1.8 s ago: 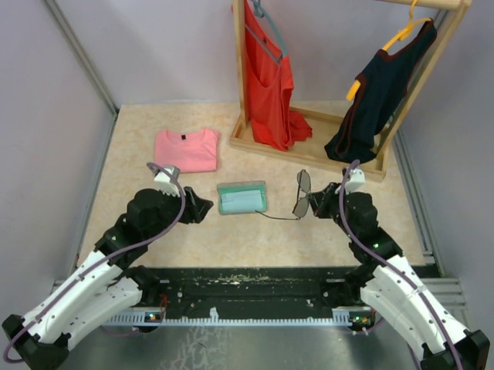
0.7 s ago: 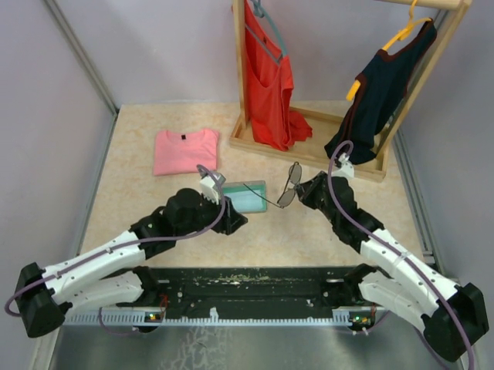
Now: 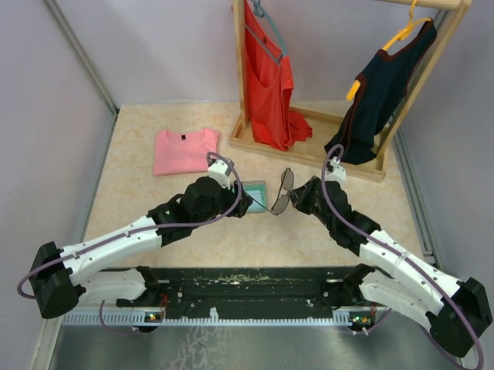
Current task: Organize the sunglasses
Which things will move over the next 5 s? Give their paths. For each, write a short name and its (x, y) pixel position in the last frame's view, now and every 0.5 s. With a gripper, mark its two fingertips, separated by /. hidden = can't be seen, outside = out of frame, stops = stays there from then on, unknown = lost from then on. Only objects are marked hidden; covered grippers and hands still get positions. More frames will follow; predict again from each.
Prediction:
dark aviator sunglasses: (281, 193) (278, 196) (279, 196) (282, 193) (273, 195) (267, 199) (274, 197) (271, 197) (273, 197) (286, 202) (286, 213)
robot's left gripper: (237, 195)/(252, 200) (244, 190)/(260, 196) (249, 190)/(265, 197) (234, 191)/(251, 198) (245, 190)/(262, 197) (250, 189)/(266, 197) (242, 178)/(261, 185) (244, 190)/(262, 197) (242, 188)/(260, 196) (240, 154)/(256, 167) (237, 160)/(244, 175)
robot's right gripper: (290, 192)/(290, 192) (283, 198)/(283, 198) (282, 196)/(283, 196) (291, 193)/(291, 193) (277, 194)/(277, 194) (269, 197)/(270, 197) (280, 196)/(280, 196) (273, 194)/(273, 194) (275, 196)/(275, 196) (295, 204)/(295, 204) (292, 211)/(292, 211)

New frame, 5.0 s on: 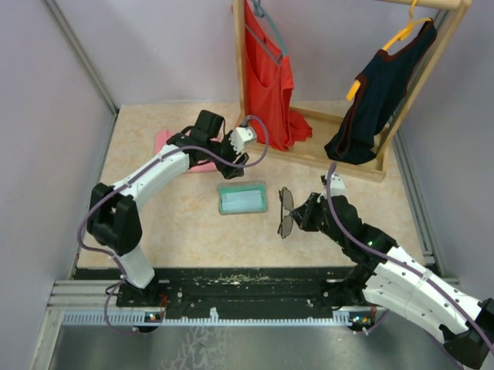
dark aviator sunglasses: (286, 213) (286, 215) (286, 216) (286, 216) (285, 218) (284, 219) (282, 220) (278, 220) (268, 216) (251, 207) (240, 204)
grey glasses case with teal lining: (242, 198) (242, 198) (242, 198) (241, 192) (237, 189) (236, 198) (236, 206) stops
robot's left gripper: (237, 161)/(244, 175) (240, 173)/(245, 185) (242, 182)/(245, 190) (241, 183)/(242, 186) (226, 174)/(229, 176) (225, 187)/(231, 187) (220, 201)/(226, 201) (219, 201)/(231, 199) (217, 198)/(231, 197) (215, 196)/(230, 195) (217, 199)/(230, 199)
robot's right gripper: (292, 211)/(292, 211) (291, 214)/(291, 214) (291, 214)/(291, 214) (291, 214)/(291, 214) (291, 217)/(291, 217) (289, 217)/(289, 217) (288, 218)/(289, 218) (284, 218)/(284, 218) (273, 215)/(273, 215) (254, 205)/(254, 205) (245, 203)/(246, 203)

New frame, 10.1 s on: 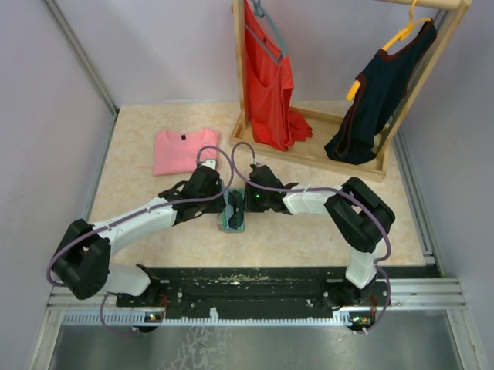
robot's right gripper: (241, 209)/(244, 209) (241, 209)/(244, 209) (240, 209)/(244, 209) (239, 209)/(243, 208) (240, 209)/(244, 208) (240, 209)/(245, 208) (240, 209)/(245, 208) (241, 210)/(246, 209) (242, 208)/(248, 206) (248, 209)/(253, 208) (261, 214)/(264, 214)

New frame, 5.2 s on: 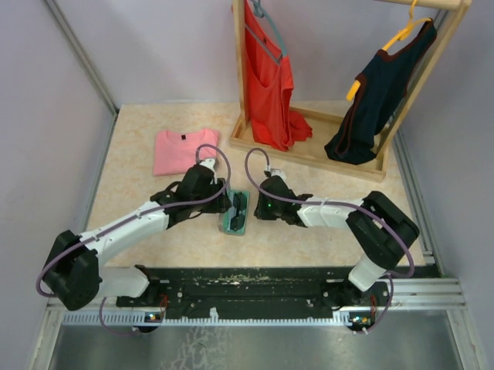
robot's left gripper: (219, 204)/(231, 204) (205, 194)/(216, 193) (210, 207)/(219, 207) (213, 208)/(222, 208) (214, 208)/(223, 208) (216, 207)/(225, 208) (221, 214)/(230, 215) (219, 207)/(228, 208) (195, 176)/(214, 178) (173, 196)/(197, 195) (172, 207)/(194, 204)
robot's right gripper: (255, 213)/(257, 213) (251, 215)/(251, 215) (246, 214)/(247, 214) (246, 214)/(246, 214) (245, 214)/(246, 214) (245, 214)/(246, 214) (244, 213)/(244, 213) (250, 203)/(252, 203) (289, 174)/(299, 171) (318, 199)/(342, 195) (321, 201)/(345, 198)

